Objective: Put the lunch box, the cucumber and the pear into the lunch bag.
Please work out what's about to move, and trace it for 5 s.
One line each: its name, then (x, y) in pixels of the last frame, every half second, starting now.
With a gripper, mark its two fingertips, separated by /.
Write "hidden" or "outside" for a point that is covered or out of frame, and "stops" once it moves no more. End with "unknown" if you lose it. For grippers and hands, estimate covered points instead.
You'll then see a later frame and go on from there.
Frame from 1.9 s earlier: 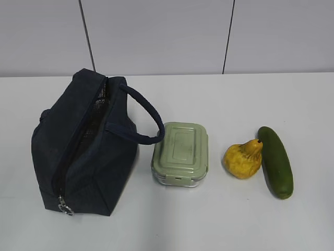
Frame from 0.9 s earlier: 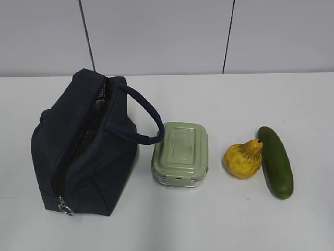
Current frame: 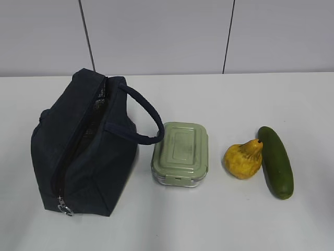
green cucumber: (276, 162) (276, 162) (276, 162) (276, 162) (276, 162) (276, 162) (276, 162) (290, 153) (245, 89) (116, 53) (102, 82)
robot's left gripper: outside outside/(1, 134) (26, 124)/(38, 127) (38, 132)/(50, 136) (49, 150)/(55, 151) (52, 151)/(52, 151) (52, 150)/(53, 150) (52, 150)/(52, 150) (52, 148)/(52, 148) stops
robot's right gripper: outside outside (312, 128)/(332, 125) (304, 129)/(323, 127) (296, 139)/(314, 137) (271, 129)/(297, 128) (255, 137)/(280, 137) (273, 150)/(290, 148) (237, 62)/(252, 64) (101, 29)/(120, 34) (77, 75)/(94, 75)

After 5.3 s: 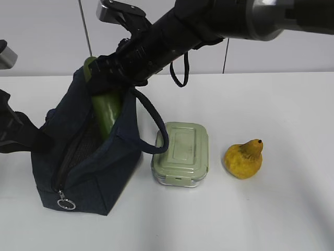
green cucumber: (104, 102) (106, 119) hidden hidden hidden hidden hidden hidden hidden hidden hidden
yellow pear: (243, 159) (243, 159) (243, 159) (243, 159) (243, 160) (240, 146) (178, 104) (96, 78) hidden hidden hidden
robot's right gripper: (87, 92)/(105, 90) (123, 82)/(147, 78) (210, 90)/(234, 81) (241, 150)/(266, 138) (238, 152)/(261, 140) (241, 156)/(251, 151) (188, 76)/(197, 74) (88, 80)/(98, 77) (105, 118)/(115, 114) (126, 77)/(145, 75) (203, 125)/(217, 135)

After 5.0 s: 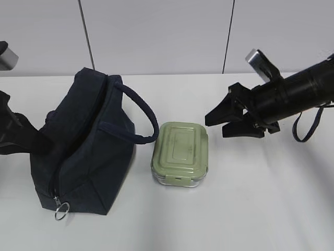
green-lidded lunch box: (180, 154) (180, 154) (179, 154) (181, 144) (184, 100) (103, 56) (106, 97) (113, 127) (99, 135) (94, 141) (94, 140)
robot's right gripper: (203, 122)/(218, 132) (195, 142)/(210, 154) (185, 146)/(200, 158) (189, 145)/(198, 153) (211, 87)/(220, 96) (123, 25)/(137, 38) (110, 95)/(126, 100) (120, 114)/(136, 118) (88, 126)/(108, 129) (100, 91)/(123, 89) (105, 117)/(127, 115)

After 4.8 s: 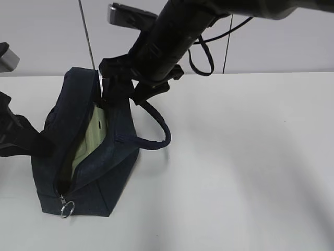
navy lunch bag: (86, 143) (87, 141) (138, 134) (160, 136) (167, 138) stops
green-lidded lunch box: (94, 142) (95, 137) (141, 134) (160, 136) (166, 137) (168, 138) stops
robot's left gripper: (52, 151)/(52, 151) (53, 144)/(53, 144) (99, 127)/(99, 127) (131, 120)/(131, 120) (123, 104)/(135, 106) (88, 82)/(102, 86) (45, 96)/(60, 100) (33, 127)/(47, 132) (34, 127)/(48, 130) stops
robot's right gripper: (107, 103)/(129, 101) (120, 112)/(121, 112) (173, 117)/(173, 117) (197, 116)/(199, 116) (179, 101)/(201, 99) (193, 63)/(217, 59) (165, 160)/(191, 136) (142, 211)/(166, 189) (130, 221)/(154, 202) (119, 216)/(143, 199) (119, 203)/(139, 190)

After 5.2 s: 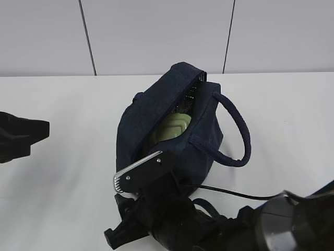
navy lunch bag: (169, 139) (169, 139) (169, 139) (168, 139) (170, 139) (172, 141) (172, 141) (173, 142) (174, 144) stops
robot's left gripper: (35, 127)/(49, 129) (35, 127)/(49, 130) (35, 127)/(49, 130) (35, 128)/(48, 130) (45, 153)/(54, 157) (89, 150)/(95, 162) (117, 142)/(124, 159) (138, 142)/(141, 148) (141, 147)/(141, 147) (142, 148)/(142, 148) (142, 149)/(142, 149)
robot's right gripper: (116, 207)/(136, 194) (123, 207)/(140, 195) (134, 201)/(134, 201) (126, 195)/(127, 194) (137, 152)/(137, 152) (146, 133)/(146, 133) (146, 133)/(146, 133) (145, 133)/(146, 133) (156, 100)/(157, 100) (193, 73)/(193, 73) (215, 67)/(215, 67)

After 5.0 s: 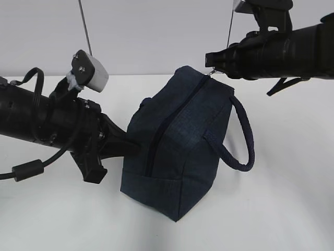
robot's left gripper: (142, 149)/(142, 149) (142, 148)/(142, 148) (137, 145)/(142, 153) (90, 151)/(97, 163) (3, 118)/(16, 129) outside outside stops
robot's right gripper: (215, 67)/(215, 67) (207, 89)/(207, 89) (196, 72)/(211, 71) (199, 16)/(224, 13) (193, 89)/(219, 85) (301, 187)/(322, 171) outside stops

